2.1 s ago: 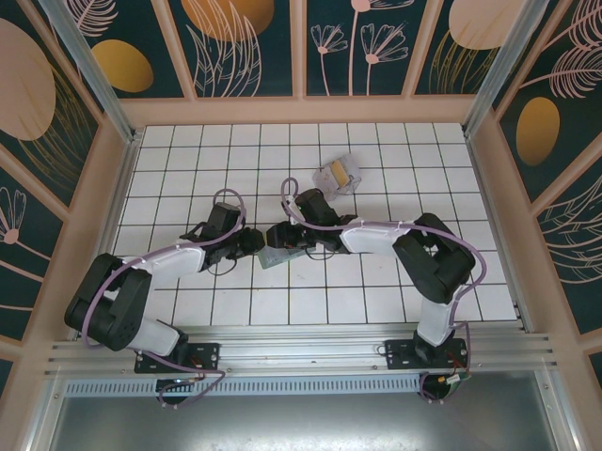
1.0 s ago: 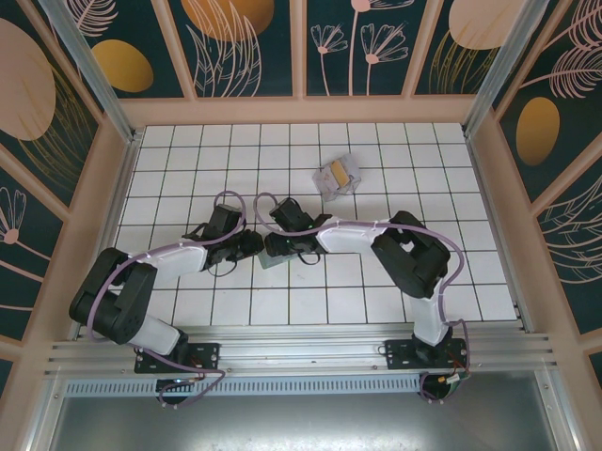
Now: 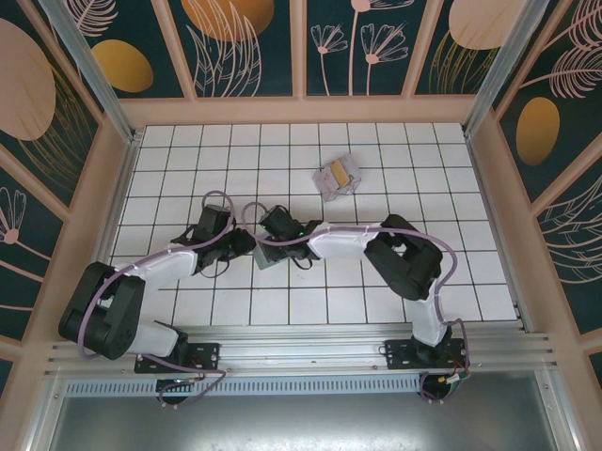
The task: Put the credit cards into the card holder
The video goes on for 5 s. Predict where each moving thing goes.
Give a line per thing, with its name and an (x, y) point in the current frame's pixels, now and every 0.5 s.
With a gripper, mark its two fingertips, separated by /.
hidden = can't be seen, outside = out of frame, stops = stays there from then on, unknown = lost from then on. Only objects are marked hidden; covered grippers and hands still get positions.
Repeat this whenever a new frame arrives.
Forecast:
gray card with black stripe: (270, 247) (273, 246) (281, 244) (292, 240) stops
robot's left gripper: (246, 244)/(253, 241) (251, 248)/(257, 245) (253, 246)/(260, 243) (251, 241)/(258, 238) (252, 232)/(261, 229) (254, 233)/(263, 230) stops
robot's right gripper: (271, 247)/(278, 244) (279, 246)/(283, 245) (283, 240)/(286, 240) (280, 231)/(288, 231) (335, 169)/(350, 170) (352, 162)/(368, 163) (348, 164)/(364, 165) (346, 166)/(362, 167) (349, 161)/(365, 161) (347, 162)/(363, 162) (346, 169)/(362, 169)

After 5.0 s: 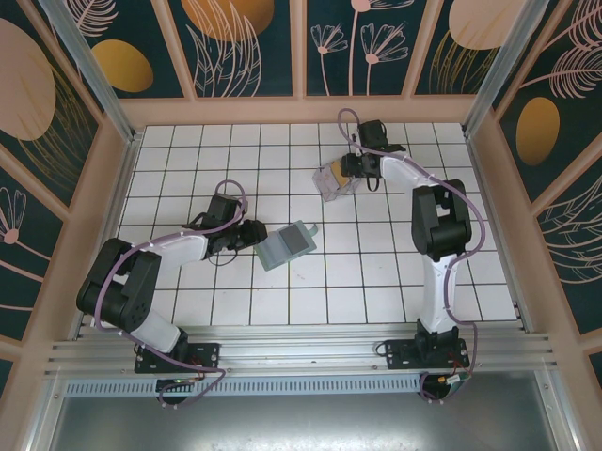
green card holder: (285, 245) (285, 245) (285, 245) (285, 245) (285, 245) (285, 245) (285, 245) (284, 244) (279, 234) stops
gray card with black stripe: (293, 240) (293, 240) (293, 240) (293, 240) (293, 240) (293, 240) (293, 240) (289, 237) (271, 225) hidden hidden
white patterned credit card: (347, 170) (347, 170) (347, 170) (347, 170) (346, 169) (341, 187) (333, 223) (316, 249) (300, 208) (321, 192) (323, 208)
robot's left gripper: (256, 236)/(265, 233) (256, 236)/(265, 233) (256, 237)/(265, 233) (256, 238)/(265, 234) (257, 237)/(266, 233) (258, 224)/(267, 221) (259, 222)/(266, 220) (255, 243)/(262, 241) (279, 262)/(285, 260) (312, 253)/(318, 251) (290, 217)/(297, 215)
robot's right gripper: (346, 169)/(362, 169) (351, 165)/(366, 164) (353, 165)/(363, 164) (354, 165)/(358, 165) (352, 163)/(353, 163) (351, 153)/(351, 153) (336, 235)/(336, 236) (322, 245)/(323, 245) (300, 210)/(300, 210) (325, 181)/(325, 181) (333, 205)/(333, 205)

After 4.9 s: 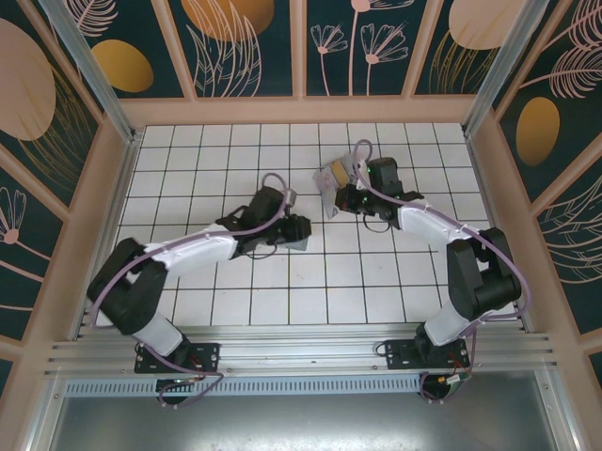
green card holder: (280, 231) (280, 231) (280, 231) (280, 231) (280, 231) (281, 229) (282, 226) (283, 225) (284, 226) (291, 226) (294, 226)
white patterned credit card: (331, 202) (292, 230) (291, 234) (291, 232) (288, 229) (286, 223) (285, 223) (279, 223) (276, 224) (281, 226) (283, 226)
robot's left gripper: (302, 229)/(309, 228) (247, 218)/(254, 216) (250, 231)/(258, 228) (251, 231)/(259, 229) (252, 231)/(259, 229) (253, 231)/(260, 229) (259, 231)/(265, 229) (259, 231)/(266, 229) (259, 231)/(266, 229) (267, 235)/(274, 233) (256, 225)/(266, 221)
robot's right gripper: (336, 199)/(336, 199) (298, 226)/(298, 226) (296, 232)/(296, 232) (298, 231)/(298, 231) (295, 226)/(295, 226) (293, 220)/(293, 220) (293, 219)/(293, 219) (289, 222)/(289, 223) (281, 223)/(281, 223) (302, 211)/(312, 214) (322, 230)/(332, 234)

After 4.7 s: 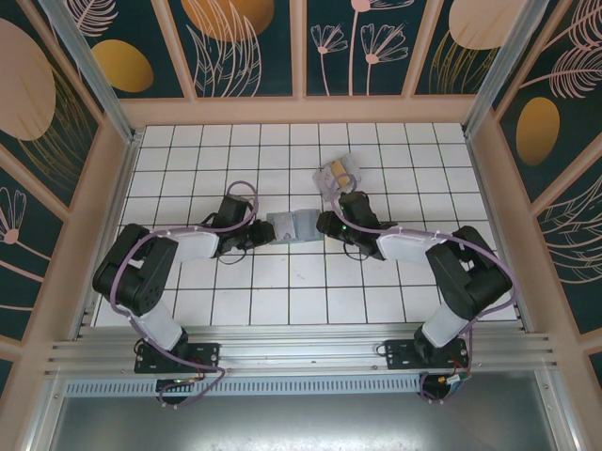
robot's left gripper: (266, 235)/(273, 233) (255, 227)/(265, 224) (258, 234)/(265, 231) (257, 232)/(266, 228) (241, 216)/(253, 212) (249, 216)/(260, 213) (253, 219)/(254, 219) (264, 198)/(265, 198) (295, 204)/(296, 204) (297, 212)/(313, 210) (271, 191)/(282, 190)
robot's right gripper: (320, 221)/(330, 224) (315, 226)/(324, 230) (301, 221)/(309, 225) (311, 222)/(321, 226) (311, 222)/(321, 226) (311, 222)/(321, 226) (311, 222)/(321, 226) (303, 216)/(313, 220) (300, 215)/(308, 220) (322, 218)/(332, 223) (321, 220)/(330, 225)

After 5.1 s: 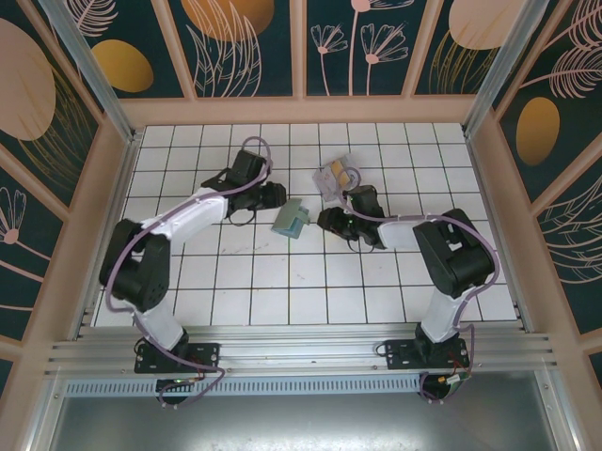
robot's left gripper: (272, 198)/(282, 196) (281, 219)/(292, 218) (286, 221)/(293, 220) (283, 222)/(296, 221) (269, 216)/(286, 213) (278, 224)/(288, 221) (279, 224)/(288, 221) (280, 224)/(288, 221) (279, 224)/(289, 220) (258, 200)/(274, 194) (241, 216)/(256, 209)
robot's right gripper: (319, 220)/(329, 225) (311, 214)/(322, 219) (298, 204)/(310, 210) (302, 208)/(315, 213) (307, 214)/(320, 217) (296, 214)/(306, 218) (292, 210)/(301, 215) (289, 208)/(297, 212) (290, 208)/(293, 210) (300, 208)/(303, 208) (298, 231)/(302, 227)

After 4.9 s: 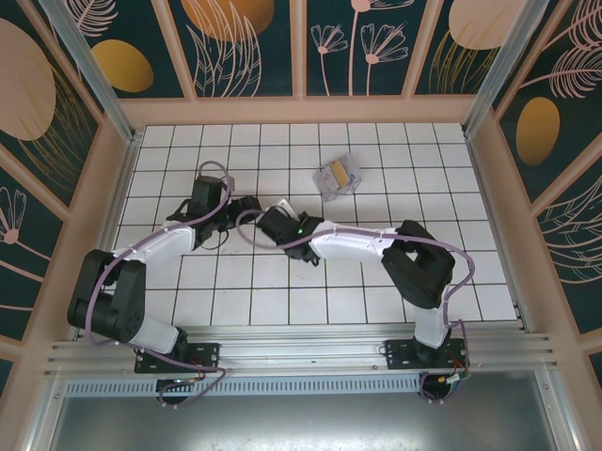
green card holder: hidden hidden hidden (299, 245) (296, 231) (296, 227) (295, 227) (295, 227) (297, 228) stops
robot's left gripper: (243, 213)/(258, 207) (236, 214)/(251, 207) (262, 190)/(272, 186) (284, 228)/(293, 227) (281, 247)/(290, 245) (293, 235)/(303, 232) (275, 217)/(285, 215) (278, 228)/(288, 226) (282, 227)/(292, 226) (286, 230)/(293, 229) (288, 231)/(295, 230)
robot's right gripper: (301, 225)/(303, 223) (283, 241)/(294, 232) (310, 264)/(315, 262) (317, 265)/(321, 265) (305, 218)/(309, 219) (323, 203)/(331, 205) (310, 217)/(319, 218) (311, 221)/(320, 221) (316, 221)/(316, 221) (305, 223)/(305, 223) (303, 224)/(303, 224)

